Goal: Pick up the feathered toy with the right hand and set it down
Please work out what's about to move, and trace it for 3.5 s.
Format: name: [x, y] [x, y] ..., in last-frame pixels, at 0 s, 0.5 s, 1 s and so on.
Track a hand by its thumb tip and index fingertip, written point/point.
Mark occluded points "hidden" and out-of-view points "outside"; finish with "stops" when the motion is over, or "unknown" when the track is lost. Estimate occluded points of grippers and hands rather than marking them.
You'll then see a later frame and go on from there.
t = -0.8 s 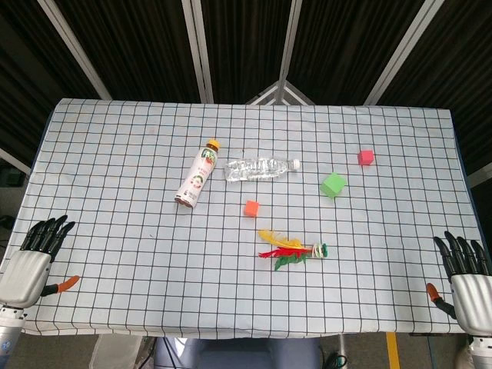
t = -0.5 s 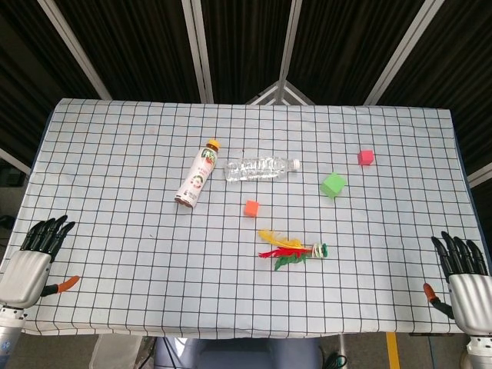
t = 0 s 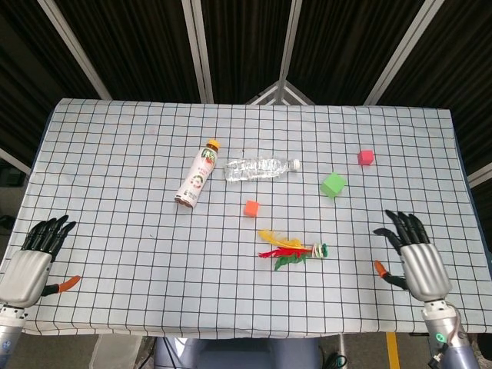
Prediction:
colorful feathered shuttlecock toy: [293, 250] [293, 250] [293, 250] [293, 250] [292, 251] [296, 245] [318, 235] [337, 241]
right robot hand: [376, 261]/[374, 231] [305, 263]/[305, 246] [276, 265]/[275, 253] [269, 262]/[269, 253] [266, 260]/[267, 255] [279, 248]/[280, 245] [322, 233]/[323, 228] [351, 239]/[355, 205]

